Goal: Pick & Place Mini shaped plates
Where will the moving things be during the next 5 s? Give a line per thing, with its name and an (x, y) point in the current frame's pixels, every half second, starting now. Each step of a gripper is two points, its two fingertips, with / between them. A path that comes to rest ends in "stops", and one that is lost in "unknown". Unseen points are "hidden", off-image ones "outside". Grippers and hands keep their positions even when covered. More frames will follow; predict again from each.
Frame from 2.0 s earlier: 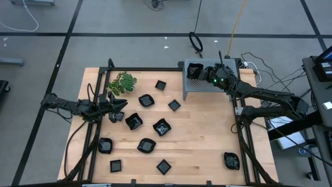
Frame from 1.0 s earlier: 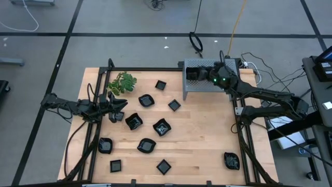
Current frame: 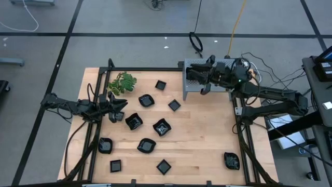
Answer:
robot's right gripper: (190, 69)/(191, 65) (175, 79)/(177, 76) (176, 95)/(178, 92) (163, 103)/(165, 100) (169, 106)/(170, 102) (168, 108)/(170, 105) (169, 103)/(171, 99) (169, 97)/(170, 93) (167, 113)/(167, 110) (173, 113)/(173, 109) (170, 109)/(172, 105)

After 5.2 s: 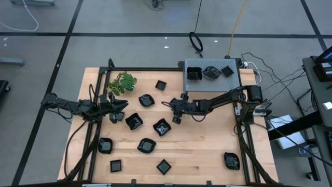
small black square dish: (174, 103) (174, 103) (174, 103) (174, 103) (174, 103) (174, 103) (174, 103) (174, 103) (175, 97) (176, 90) (200, 70)
robot's right gripper: (171, 107)/(172, 104) (172, 109)/(173, 105) (171, 109)/(172, 106) (171, 108)/(172, 105) (167, 112)/(168, 109) (175, 110)/(174, 106) (175, 108)/(175, 105) (175, 109)/(175, 107) (173, 111)/(173, 110) (175, 101)/(175, 101) (196, 68)/(196, 68)

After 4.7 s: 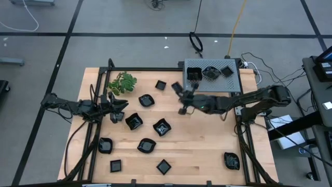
small black square dish: (177, 87) (215, 58) (229, 65) (227, 69) stops
robot's right gripper: (177, 90)/(177, 90) (212, 61)/(212, 61) (218, 68)/(218, 68) (223, 69)/(223, 69) (227, 73)/(227, 73) (226, 73)/(226, 73) (224, 73)/(224, 72) (224, 74)/(225, 71) (224, 71)/(226, 67) (204, 76)/(206, 74) (196, 112)/(197, 111)

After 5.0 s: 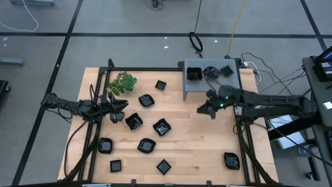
black leaf-shaped dish: (232, 161) (232, 161) (232, 161) (232, 161) (232, 162) (226, 156) (204, 127) (202, 90) (207, 77) (213, 71) (212, 72)
robot's right gripper: (196, 112)/(197, 111) (202, 146)/(203, 144) (219, 161)/(223, 160) (223, 156)/(226, 156) (224, 156)/(227, 156) (219, 157)/(219, 157) (199, 131)/(199, 131) (200, 93)/(200, 93) (209, 70)/(209, 70) (210, 67)/(210, 67) (208, 69)/(208, 69)

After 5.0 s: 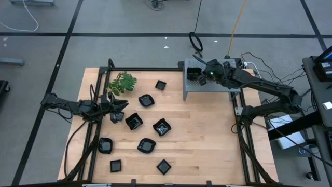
black wavy square dish: (162, 127) (162, 127) (162, 127) (162, 127) (162, 127) (162, 127) (162, 127) (164, 126) (166, 103) (187, 71) (193, 66)
robot's right gripper: (208, 69)/(208, 69) (206, 69)/(210, 67) (190, 66)/(193, 62) (176, 80)/(177, 75) (167, 116)/(167, 110) (170, 136)/(167, 132) (167, 133)/(165, 129) (166, 131)/(166, 131) (167, 108)/(167, 108) (186, 78)/(186, 78) (192, 73)/(192, 73)

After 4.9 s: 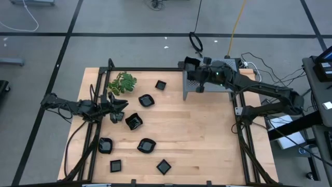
black wavy square dish: (192, 64) (195, 70) (194, 72) stops
black wavy square dish: (134, 122) (134, 122) (134, 122) (134, 122) (134, 122) (134, 122) (134, 122) (134, 122) (134, 122) (136, 119) (150, 117)
robot's left gripper: (128, 102)/(129, 104) (128, 102)/(129, 104) (128, 102)/(129, 104) (128, 102)/(129, 104) (128, 101)/(129, 104) (118, 90)/(118, 93) (118, 90)/(118, 93) (139, 110)/(139, 112) (139, 125)/(140, 128) (139, 124)/(139, 127) (151, 125)/(151, 125)
robot's right gripper: (190, 72)/(190, 72) (194, 76)/(194, 76) (193, 77)/(194, 75) (192, 63)/(195, 58) (205, 51)/(207, 47) (203, 65)/(202, 60) (201, 65)/(201, 60) (198, 66)/(198, 61) (194, 70)/(194, 65) (192, 75)/(192, 71) (192, 75)/(192, 71)

